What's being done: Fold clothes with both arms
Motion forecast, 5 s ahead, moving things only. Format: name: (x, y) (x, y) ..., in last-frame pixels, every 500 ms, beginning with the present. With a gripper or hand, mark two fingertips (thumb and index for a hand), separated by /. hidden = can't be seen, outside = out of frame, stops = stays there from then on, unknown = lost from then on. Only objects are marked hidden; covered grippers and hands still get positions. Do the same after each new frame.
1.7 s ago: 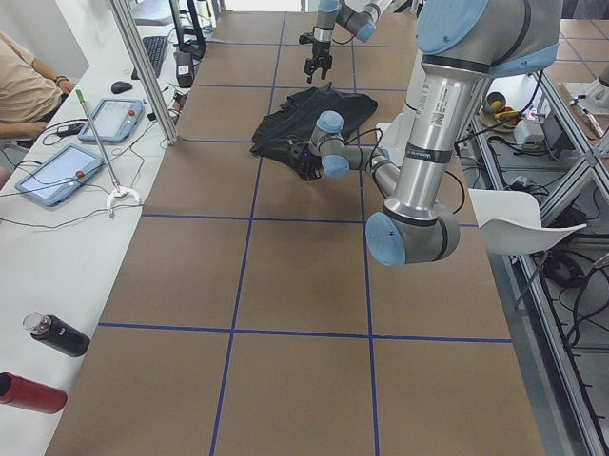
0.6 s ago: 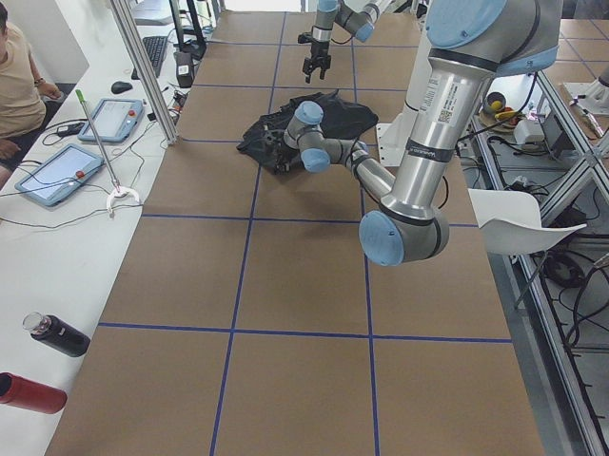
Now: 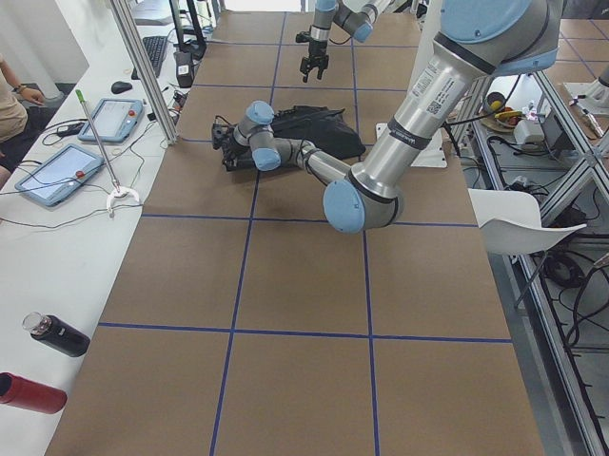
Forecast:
black garment: (290, 139) (278, 143) stops
hand on the left: outside (5, 152)/(8, 158) (14, 146)/(17, 153) (32, 135)/(34, 144) (29, 131)/(31, 139) (12, 128)/(14, 134) (4, 126)/(6, 131) outside outside outside (27, 127)/(31, 134)
hand on the right: (42, 96)/(44, 104) (45, 95)/(45, 103) (56, 90)/(54, 97) (73, 81)/(70, 88) (71, 80)/(69, 86) (50, 78)/(51, 86) (35, 78)/(37, 85) (24, 78)/(27, 85) (19, 78)/(22, 85) (41, 78)/(43, 86) (63, 79)/(65, 86)
robot's left gripper: (225, 163)/(225, 162) (199, 162)/(199, 161) (203, 167)/(204, 152) (220, 183)/(222, 167) (225, 193)/(226, 177) (225, 196)/(226, 179) (227, 195)/(227, 179) (227, 194)/(227, 178) stops
robot's right gripper: (306, 84)/(319, 81) (303, 85)/(316, 82) (299, 93)/(312, 91) (316, 110)/(320, 102) (332, 119)/(324, 108) (333, 123)/(327, 116) (336, 126)/(330, 119) (338, 127)/(333, 121) (339, 127)/(334, 122) (337, 125)/(336, 125) (330, 117)/(329, 117)

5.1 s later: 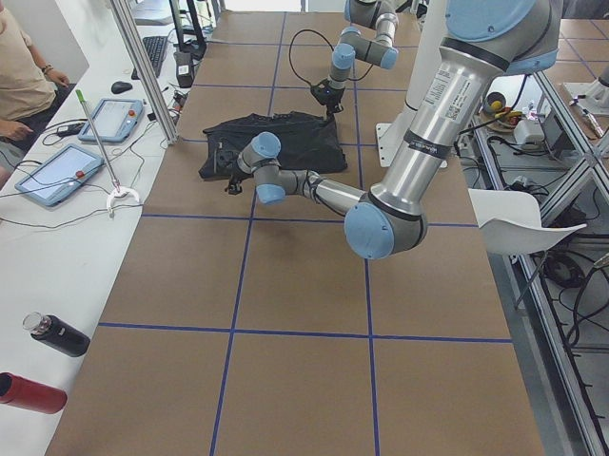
robot's right gripper: (329, 116)/(329, 115) (334, 110)/(333, 110) (338, 108)/(338, 108) (341, 110)/(339, 104) (332, 120)/(333, 112) (326, 119)/(330, 112) stops

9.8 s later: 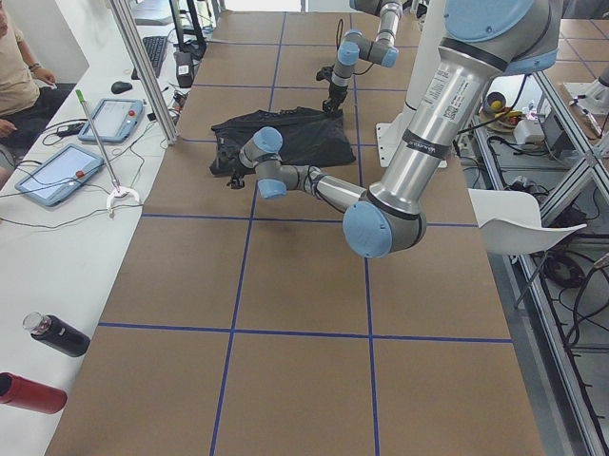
black garment: (284, 140) (284, 140) (285, 140) (286, 139) (287, 138) (290, 137) (292, 136) (294, 136) stops
hand on the right: (52, 79)/(55, 86) outside outside outside outside outside outside outside outside (31, 38)/(36, 44) (38, 44)/(43, 50)
robot's left gripper: (229, 184)/(229, 167) (230, 184)/(229, 168) (230, 184)/(229, 168) (230, 184)/(230, 167) (232, 177)/(231, 160) (274, 151)/(269, 134) (326, 148)/(319, 133) (346, 154)/(338, 141) (360, 158)/(352, 147) (368, 159)/(360, 149) (365, 155)/(364, 153)
robot's right gripper: (328, 117)/(335, 112) (329, 118)/(336, 113) (330, 118)/(335, 114) (331, 116)/(333, 115) (331, 111)/(332, 111) (337, 107)/(337, 107) (341, 106)/(342, 105) (345, 107)/(345, 107) stops

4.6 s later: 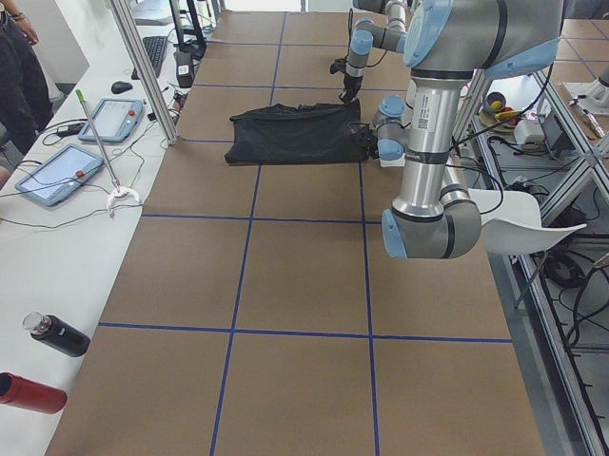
black garment: (297, 135) (299, 134) (301, 133) (302, 132) (295, 132) (285, 133) (276, 135) (272, 134) stops
hand on the left: outside outside outside outside outside outside (20, 87)/(21, 94) (22, 83)/(24, 92) (33, 83)/(35, 93) (46, 85)/(48, 95) (58, 86)/(61, 98)
hand on the right: (31, 38)/(36, 44) (40, 47)/(45, 53) (49, 56)/(55, 61) (58, 62)/(63, 68) (63, 49)/(67, 56) (65, 44)/(68, 51) (67, 41)/(69, 49) (71, 47)/(74, 55) (71, 49)/(74, 56) stops
robot's left gripper: (368, 158)/(361, 149) (364, 153)/(364, 152) (366, 144)/(366, 144) (369, 128)/(368, 128) (333, 118)/(332, 117) (291, 124)/(291, 124) (266, 132)/(266, 131) (249, 140)/(248, 140) (223, 155)/(220, 145) (219, 157)/(214, 134) (220, 173)/(224, 151)
robot's right gripper: (347, 108)/(347, 108) (347, 108)/(347, 107) (347, 106)/(348, 106) (352, 98)/(353, 98) (327, 93)/(328, 92) (298, 93)/(298, 92) (274, 100)/(275, 100) (262, 106)/(263, 106) (235, 105)/(244, 100) (229, 94)/(243, 88) (238, 78)/(247, 70)

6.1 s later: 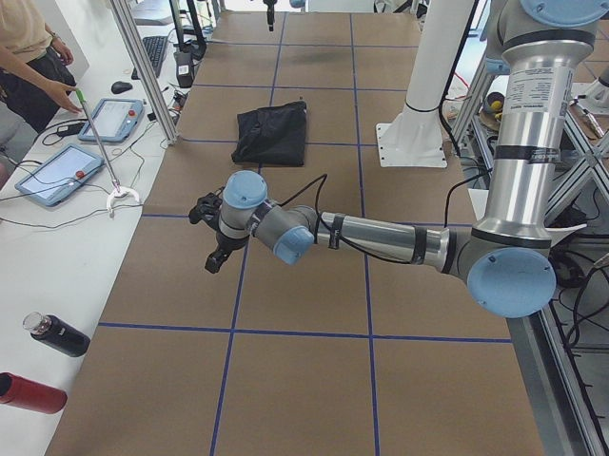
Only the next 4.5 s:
reacher tool with green handle: (103, 153) (94, 151) (85, 148) (58, 154) (52, 154) (49, 155) (46, 151) (41, 129) (36, 107) (33, 91)
hand on the left: (75, 89)/(79, 111) (63, 86)/(63, 103) (52, 84)/(47, 94) (27, 82)/(23, 92) (24, 77)/(29, 87) (20, 80)/(23, 90) (16, 82)/(18, 93) outside outside outside
hand on the right: (65, 57)/(69, 64) (67, 57)/(70, 63) (68, 56)/(71, 63) (72, 55)/(75, 63) (74, 52)/(78, 59) (71, 53)/(75, 59) (67, 55)/(72, 61) (58, 60)/(63, 66) (50, 64)/(54, 71) (44, 67)/(49, 75)
robot's left gripper: (216, 268)/(236, 245) (238, 288)/(256, 261) (253, 286)/(267, 258) (254, 284)/(267, 255) (252, 275)/(266, 247) (254, 277)/(267, 249) (259, 276)/(272, 247) (262, 280)/(275, 251) (261, 280)/(273, 250) (252, 276)/(264, 245)
robot's right gripper: (273, 32)/(274, 23) (289, 23)/(288, 15) (299, 19)/(298, 10) (300, 15)/(298, 6) (298, 13)/(297, 4) (303, 10)/(302, 2) stops

